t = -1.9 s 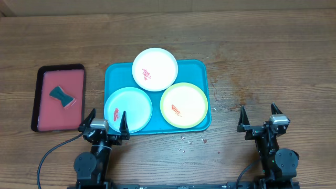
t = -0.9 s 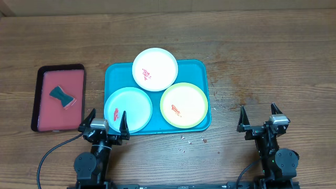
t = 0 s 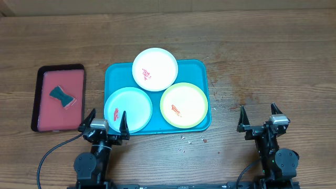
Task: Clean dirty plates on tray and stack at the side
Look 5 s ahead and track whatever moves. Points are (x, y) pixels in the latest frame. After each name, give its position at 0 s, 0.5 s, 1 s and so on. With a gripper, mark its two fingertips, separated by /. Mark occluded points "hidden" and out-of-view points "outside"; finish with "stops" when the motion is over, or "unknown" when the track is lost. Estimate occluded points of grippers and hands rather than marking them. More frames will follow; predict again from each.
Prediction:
robot's left gripper: (96, 110)/(124, 112) (96, 110)/(124, 112) (96, 110)/(124, 112) (124, 110)/(140, 121) (86, 99)/(117, 99) (44, 92)/(72, 74) (49, 112)/(66, 93) (60, 109)/(73, 93) (65, 106)/(72, 97) (70, 104)/(70, 104) (55, 106)/(71, 88)

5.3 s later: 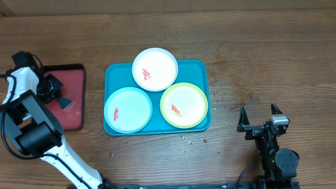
green and pink sponge: (60, 99) (61, 99) (61, 100) (61, 101) (61, 101) (62, 101) (63, 102) (62, 102) (59, 100) (50, 91) (48, 90)
robot's left gripper: (57, 96)/(57, 95) (57, 114)/(74, 98) (67, 111)/(72, 106) (56, 101)/(63, 94) (57, 115)/(74, 98) (57, 114)/(74, 98) (64, 102)/(64, 102) (53, 85)/(53, 85) (63, 105)/(63, 105) (60, 105)/(60, 105) (48, 89)/(48, 89)

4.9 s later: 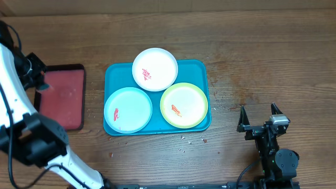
green and pink sponge: (40, 81) (50, 85) (98, 93) (134, 107) (134, 112) stops
robot's left gripper: (42, 83)/(42, 83) (47, 94)/(47, 94) (109, 86)/(110, 86) (136, 111)/(136, 111) (122, 103)/(132, 99) (92, 104)/(120, 93) (91, 109)/(119, 98) (92, 109)/(120, 98) (92, 109)/(120, 98) (92, 109)/(120, 98) (102, 105)/(117, 99)
robot's right gripper: (243, 107)/(271, 104) (242, 107)/(271, 104) (243, 107)/(271, 104) (243, 107)/(271, 104) (243, 107)/(271, 104) (232, 113)/(257, 99) (252, 116)/(284, 96) (194, 81)/(209, 80) (153, 95)/(162, 94) (144, 105)/(154, 103) (149, 106)/(155, 104)

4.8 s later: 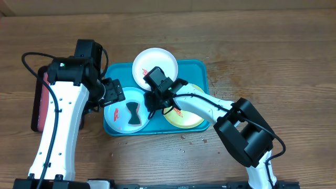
robot's left gripper: (95, 108)/(119, 99) (117, 109)/(127, 104) (127, 110)/(136, 106) (128, 109)/(136, 105) (129, 112)/(137, 108) (129, 113)/(137, 110) (130, 114)/(136, 111) (130, 115)/(133, 114) (125, 116)/(135, 111) (127, 115)/(137, 110) (128, 114)/(136, 112)

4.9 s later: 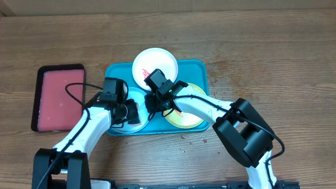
green and pink sponge: (133, 114) (128, 116) (122, 105) (126, 110) (127, 106) (116, 117) (99, 108) (80, 112) (65, 120) (68, 118) (84, 108)
light blue plate: (128, 110) (128, 110) (128, 110) (128, 110) (125, 109) (125, 111) (130, 115) (138, 94) (146, 73) (146, 76) (141, 92)
robot's left gripper: (127, 114)/(136, 111) (123, 115)/(123, 115) (117, 103)/(117, 103) (121, 110)/(121, 110) (120, 106)/(120, 105) (117, 114)/(117, 114) (95, 100)/(95, 100) (63, 115)/(63, 115) (60, 117)/(60, 117) (60, 117)/(61, 117) (81, 103)/(81, 103)
robot's right gripper: (150, 107)/(152, 107) (150, 107)/(152, 107) (150, 107)/(152, 107) (150, 107)/(152, 107) (149, 108)/(151, 108) (149, 108)/(151, 108) (153, 109)/(153, 109) (160, 68)/(160, 68) (162, 60)/(162, 60) (156, 67)/(156, 67) (164, 83)/(164, 83)

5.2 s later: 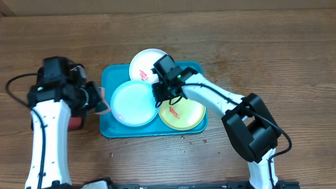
green and pink sponge: (102, 101) (113, 108) (123, 111) (118, 112) (106, 105) (85, 106) (77, 110) stops
light blue plate: (135, 103) (130, 110) (131, 103) (130, 105) (129, 107) (127, 102) (134, 92) (145, 69) (151, 67) (179, 60) (234, 56)
white plate: (152, 70) (154, 69) (158, 65) stops
robot's left gripper: (99, 100)/(100, 99) (113, 106)/(113, 106) (124, 108)/(124, 108) (118, 110)/(118, 110) (100, 108)/(100, 108) (75, 102)/(75, 102) (71, 104)/(72, 104) stops
robot's right gripper: (157, 96)/(157, 96) (153, 103)/(153, 103) (155, 97)/(155, 97) (155, 98)/(155, 98) (152, 101)/(152, 101) (152, 97)/(152, 97) (162, 83)/(162, 83) (161, 61)/(161, 61) (163, 58)/(163, 58) (200, 57)/(201, 57) (256, 65)/(256, 65)

